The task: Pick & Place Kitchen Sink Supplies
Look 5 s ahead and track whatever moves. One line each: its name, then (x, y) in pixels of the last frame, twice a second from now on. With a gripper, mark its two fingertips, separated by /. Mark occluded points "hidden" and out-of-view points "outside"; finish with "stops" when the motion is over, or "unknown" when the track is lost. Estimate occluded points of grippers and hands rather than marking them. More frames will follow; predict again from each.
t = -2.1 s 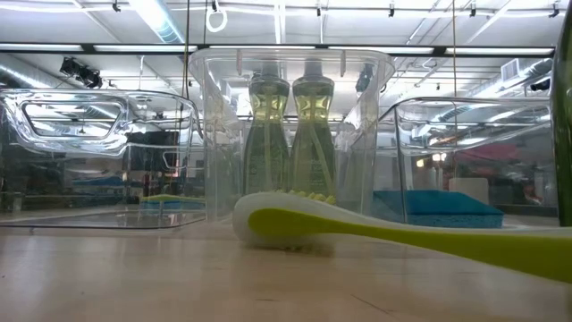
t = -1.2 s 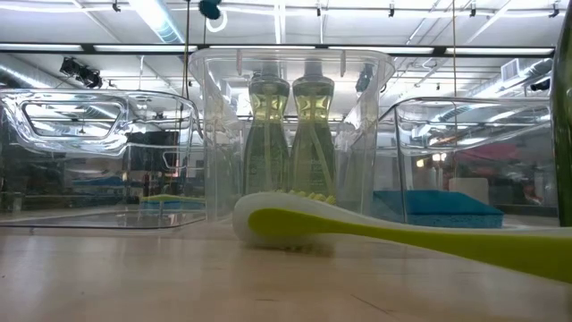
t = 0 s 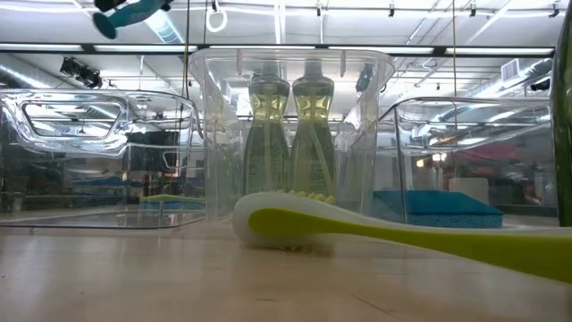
blue dish brush: (137, 12) (113, 13) (91, 12) (85, 8) hidden hidden hidden (105, 19) (132, 67) (139, 96) (130, 102)
robot's left gripper: (169, 9)/(171, 4) (157, 11)/(159, 5) (132, 10)/(133, 5) (125, 3)/outside outside outside outside (146, 2)/outside (157, 68)/(158, 62) (154, 99)/(156, 93) (144, 111)/(148, 103)

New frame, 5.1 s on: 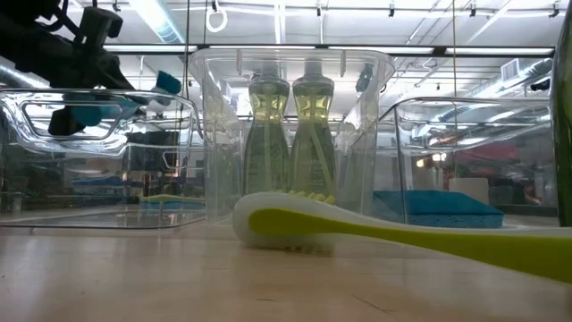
blue dish brush: (128, 103) (127, 142) (172, 178) (175, 186) stops
robot's left gripper: (143, 112)/(146, 104) (132, 126)/(140, 112) (138, 120)/(150, 94) (162, 76)/(167, 53) (171, 34)/(175, 14) (170, 63)/(179, 52) (173, 90)/(185, 81) (175, 125)/(187, 121) (198, 120)/(206, 116) (199, 154)/(205, 154) (199, 178)/(204, 179)

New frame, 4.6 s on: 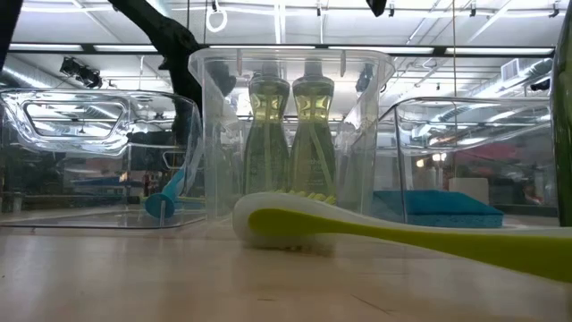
green and white dish brush: (177, 199) (177, 199) (177, 199) (177, 199) (172, 194) (166, 189) (168, 155) (172, 111) (174, 82) (159, 71) (139, 61)
robot's left gripper: (198, 159)/(204, 159) (197, 182)/(203, 183) (199, 194)/(205, 195) (195, 204)/(201, 205) (197, 205)/(198, 205) (186, 198)/(187, 198) (183, 158)/(185, 158) (188, 108)/(191, 107) (192, 85)/(196, 82) (184, 83)/(189, 80) (166, 79)/(173, 77)

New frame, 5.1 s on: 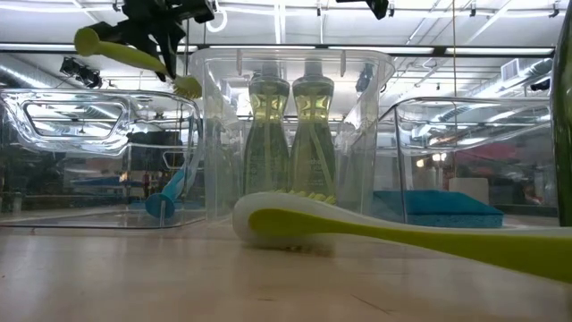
green and white dish brush: (135, 59) (133, 86) (126, 97) (128, 130) (136, 174) stops
robot's left gripper: (164, 80)/(171, 78) (164, 107)/(171, 106) (151, 121)/(159, 122) (144, 125)/(161, 126) (150, 112)/(180, 112) (197, 67)/(216, 61) (218, 36)/(228, 31) (196, 59)/(203, 56) (188, 75)/(196, 73) (173, 115)/(183, 114) (167, 147)/(180, 146)
robot's right gripper: outside outside outside outside outside outside (348, 11)/(348, 11) stops

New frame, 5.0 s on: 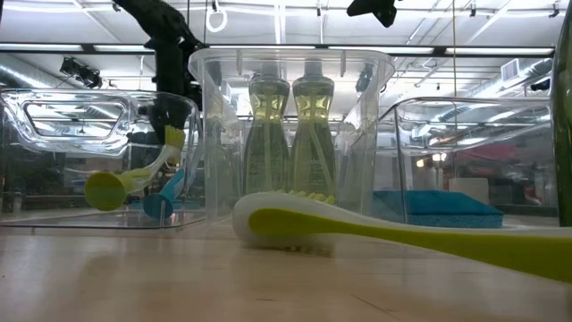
robot's left gripper: (167, 147)/(180, 146) (170, 163)/(185, 161) (171, 168)/(189, 164) (178, 169)/(195, 163) (169, 188)/(188, 182) (163, 192)/(183, 186) (163, 192)/(182, 187) (161, 192)/(180, 188) (164, 201)/(175, 199) (169, 200)/(170, 200) (177, 180)/(177, 180)
robot's right gripper: (349, 12)/(349, 12) (349, 12)/(349, 12) (354, 46)/(354, 46) (356, 68)/(356, 68) stops

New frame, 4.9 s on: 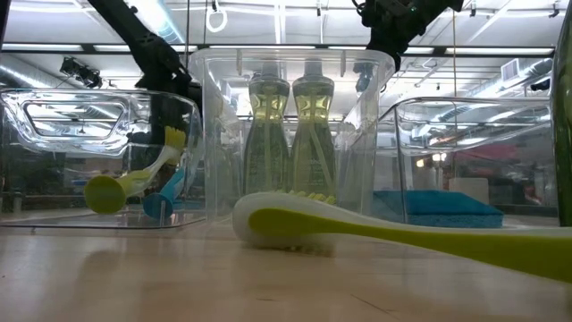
blue sponge: (173, 205) (173, 205) (173, 205) (173, 205) (173, 205) (174, 200) (188, 172) (221, 120) (273, 77) (301, 44) (308, 38)
robot's left gripper: (172, 188)/(173, 188) (175, 179)/(178, 179) (166, 196)/(184, 193) (165, 207)/(180, 203) (168, 206)/(172, 205) (175, 197)/(176, 197) (197, 162)/(198, 162) (226, 123)/(227, 123) (268, 76)/(268, 76) (294, 39)/(295, 39) (305, 32)/(306, 31)
robot's right gripper: (354, 70)/(354, 70) (355, 71)/(355, 71) (354, 70)/(354, 70) (354, 70)/(354, 70) (354, 70)/(354, 70) (354, 70)/(354, 70) (354, 70)/(354, 70) (354, 70)/(354, 70) (330, 37)/(333, 45) (324, 25)/(335, 46) (319, 21)/(331, 45)

